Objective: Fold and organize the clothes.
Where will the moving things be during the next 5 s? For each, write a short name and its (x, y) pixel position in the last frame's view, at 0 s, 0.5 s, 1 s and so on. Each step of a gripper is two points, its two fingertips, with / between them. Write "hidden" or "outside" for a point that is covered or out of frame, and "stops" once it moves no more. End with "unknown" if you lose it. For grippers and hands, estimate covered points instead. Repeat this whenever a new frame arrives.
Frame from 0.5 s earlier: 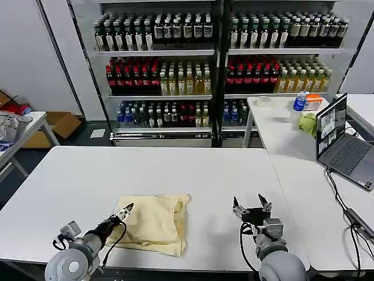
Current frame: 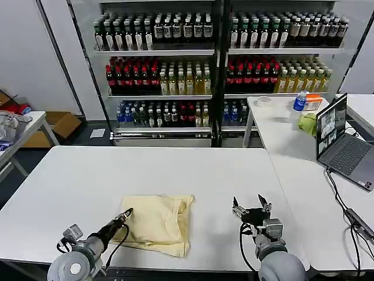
pale yellow folded shirt: (154, 224) (113, 210) (72, 197) (68, 198) (96, 205) (130, 204) (150, 204) stops
robot's left gripper: (131, 213)/(131, 213) (127, 206)/(127, 206) (70, 183)/(70, 183) (63, 178)/(64, 178) (122, 198)/(122, 198) (161, 197)/(161, 197) (175, 188)/(193, 190) (156, 185)/(175, 184) (109, 187)/(129, 184) (89, 191)/(110, 188) (82, 193)/(104, 189)
robot's right gripper: (233, 196)/(254, 194) (234, 196)/(255, 193) (233, 192)/(254, 190) (233, 193)/(254, 191) (234, 195)/(255, 193) (235, 194)/(256, 191) (232, 190)/(253, 188) (225, 185)/(246, 182) (222, 183)/(243, 181) (200, 187)/(220, 185) (170, 198)/(190, 197)

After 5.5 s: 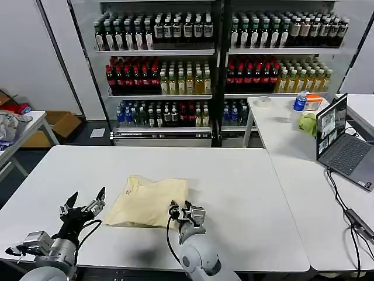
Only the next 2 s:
pale yellow folded shirt: (151, 204) (153, 204) (166, 203) (176, 202) (178, 201)
robot's left gripper: (82, 193)/(104, 189) (83, 194)/(105, 190) (87, 194)/(109, 189) stops
robot's right gripper: (177, 201)/(177, 201) (181, 201)/(181, 201) (193, 198)/(193, 198) (198, 192)/(216, 192) (212, 181)/(232, 178)

